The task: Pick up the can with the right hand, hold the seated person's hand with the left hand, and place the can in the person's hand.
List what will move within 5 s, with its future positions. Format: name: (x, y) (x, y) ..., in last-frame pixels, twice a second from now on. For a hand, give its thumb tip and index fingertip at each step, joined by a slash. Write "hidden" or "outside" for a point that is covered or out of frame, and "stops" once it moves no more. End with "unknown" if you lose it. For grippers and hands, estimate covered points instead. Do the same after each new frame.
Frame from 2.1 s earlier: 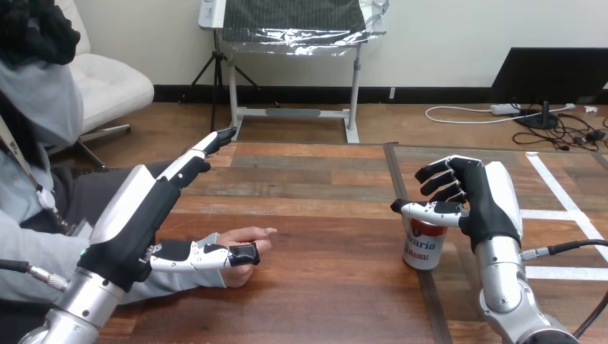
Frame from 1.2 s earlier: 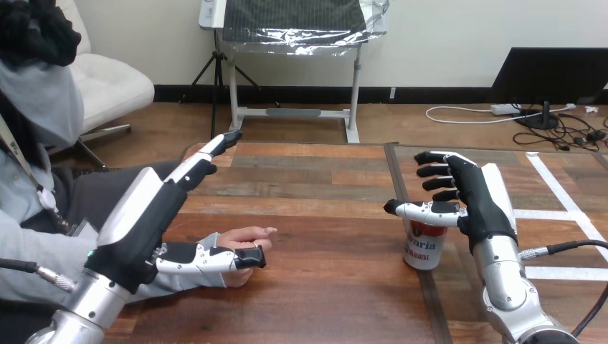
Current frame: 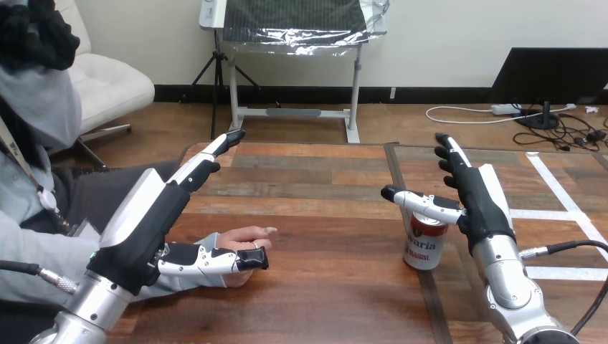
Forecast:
left robot hand: (266, 258)/(243, 133) (264, 255)/(240, 128) (263, 254)/(238, 126) (263, 258)/(238, 131) (260, 257)/(235, 127) (260, 257)/(234, 129) (259, 259)/(233, 131) (257, 261)/(232, 134) stops
right robot hand: (383, 192)/(436, 137) (385, 191)/(442, 138) (390, 198)/(447, 150) (389, 215)/(445, 169) (396, 211)/(447, 174) (405, 203)/(452, 174) (417, 195)/(462, 173) (421, 194)/(467, 172) (419, 195)/(465, 172) (411, 200)/(458, 172) (402, 206)/(450, 174)

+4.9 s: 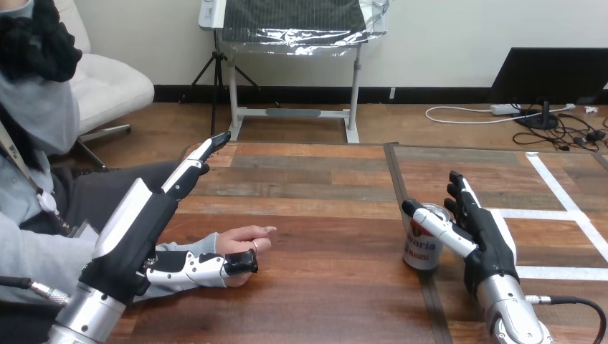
right robot hand: (404, 204)/(451, 173) (395, 212)/(443, 177) (387, 226)/(438, 185) (388, 227)/(443, 185) (392, 228)/(446, 186) (398, 231)/(448, 188) (405, 230)/(443, 195) (409, 227)/(443, 200) (412, 224)/(447, 204) stops

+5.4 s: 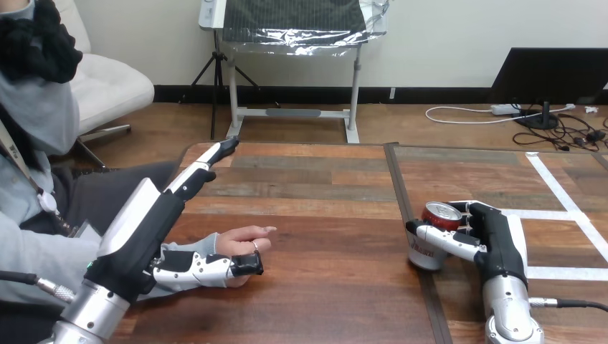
red and white can: (434, 236) (432, 234) (429, 227) (424, 214) (418, 199) (413, 186) (411, 183) stops
left robot hand: (261, 264)/(237, 140) (254, 271)/(235, 150) (244, 271)/(230, 157) (237, 266)/(230, 158) (233, 261)/(234, 160) (229, 258)/(238, 163) (227, 267)/(238, 182) (222, 281)/(236, 204) (209, 296)/(230, 224) (202, 303)/(221, 230) (198, 304)/(213, 233)
right robot hand: (408, 225)/(444, 204) (405, 223)/(440, 202) (402, 217)/(437, 195) (397, 206)/(430, 181) (389, 192)/(422, 164) (383, 180)/(416, 150) (381, 178)/(413, 148) stops
person's hand: (275, 229)/(269, 246) (275, 229)/(269, 246) (275, 229)/(269, 246) (276, 229)/(270, 246) (277, 229)/(271, 246) (278, 229)/(272, 247) (283, 235)/(275, 250) (288, 240)/(278, 254) stops

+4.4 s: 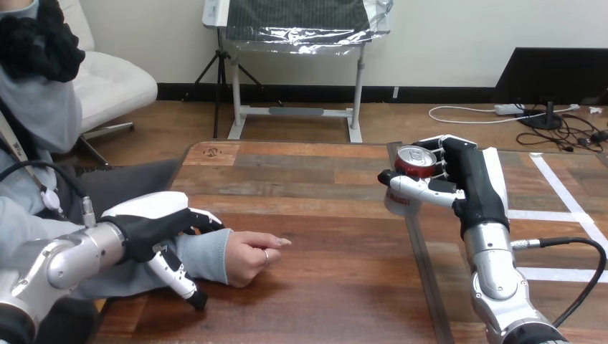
red and white can: (409, 181) (408, 181) (408, 181) (408, 181) (411, 181) (408, 182) (404, 185) (397, 188) (386, 193) (372, 197) (358, 201)
left robot hand: (202, 303)/(223, 229) (199, 304)/(214, 232) (195, 302)/(209, 234) (193, 300)/(206, 237) (194, 300)/(204, 239) (197, 300)/(206, 241) (199, 301)/(208, 243) (203, 300)/(212, 242) (211, 291)/(222, 232) (223, 280)/(233, 219) (236, 270)/(243, 209)
right robot hand: (380, 177)/(410, 146) (379, 177)/(409, 146) (378, 177)/(409, 146) (379, 177)/(409, 146) (382, 177)/(412, 146) (379, 180)/(408, 147) (374, 183)/(403, 149) (367, 188)/(395, 152) (355, 193)/(381, 156) (342, 198)/(367, 161) (329, 202)/(353, 165)
person's hand: (290, 242)/(279, 255) (289, 243)/(279, 255) (290, 245)/(279, 258) (289, 250)/(278, 262) (288, 250)/(277, 263) (287, 251)/(281, 265) (285, 251)/(285, 267) (286, 245)/(295, 267) (290, 224)/(314, 261) (295, 204)/(332, 250) (305, 188)/(346, 242)

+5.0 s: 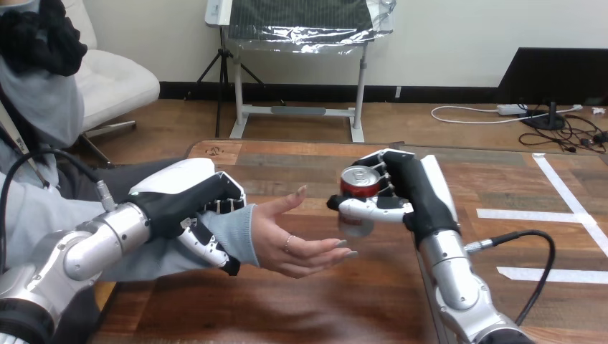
red and white can: (358, 201) (344, 208) (332, 221) (323, 226) (322, 226) (323, 228) (321, 226) (320, 224) (318, 224) (316, 226) (314, 229)
left robot hand: (236, 270)/(243, 209) (240, 273)/(249, 210) (244, 274)/(253, 210) (247, 275)/(256, 211) (250, 275)/(259, 211) (253, 276)/(262, 212) (254, 275)/(263, 211) (254, 275)/(265, 210) (254, 275)/(265, 210) (257, 275)/(270, 209) (264, 275)/(281, 206)
right robot hand: (329, 202)/(353, 165) (314, 212)/(338, 171) (301, 228)/(323, 185) (294, 231)/(314, 189) (292, 233)/(309, 191) (291, 236)/(309, 192) (289, 234)/(307, 190) (288, 232)/(305, 188) (288, 231)/(303, 183) (288, 231)/(303, 172) (290, 230)/(308, 160)
person's hand: (305, 188)/(346, 242) (309, 189)/(353, 251) (309, 183)/(362, 263) (318, 194)/(360, 270) (325, 204)/(358, 277) (327, 206)/(357, 284) (325, 204)/(358, 280) (323, 201)/(360, 275) (323, 203)/(355, 265) (323, 207)/(354, 260) (323, 207)/(363, 266)

